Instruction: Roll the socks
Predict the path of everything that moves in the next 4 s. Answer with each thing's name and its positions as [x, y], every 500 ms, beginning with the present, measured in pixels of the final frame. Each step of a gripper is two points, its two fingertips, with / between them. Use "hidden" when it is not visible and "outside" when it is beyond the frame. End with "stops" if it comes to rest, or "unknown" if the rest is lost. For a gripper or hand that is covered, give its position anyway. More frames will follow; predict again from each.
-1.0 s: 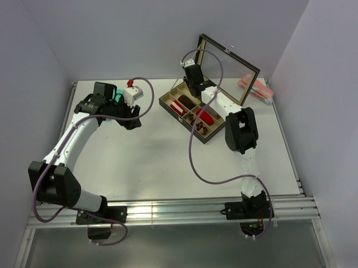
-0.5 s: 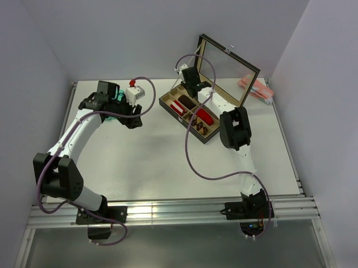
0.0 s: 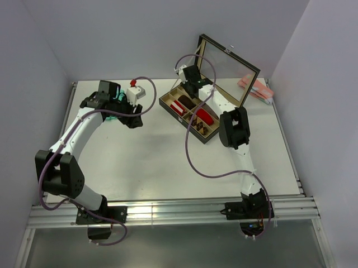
robot's left gripper: [136, 118]/[142, 124] [137, 119]/[143, 125] [137, 119]/[144, 125] [137, 119]/[144, 125] [138, 121]/[145, 127] [138, 121]/[145, 127] [138, 121]/[145, 127] [134, 116]/[142, 122] [129, 122]/[137, 130]
robot's right gripper: [194, 94]/[198, 91] [194, 97]/[198, 94] [194, 97]/[198, 95] [195, 102]/[199, 100] [194, 103]/[200, 99] [193, 102]/[201, 97] [193, 98]/[202, 94] [198, 86]/[209, 84] [213, 112]/[226, 111]

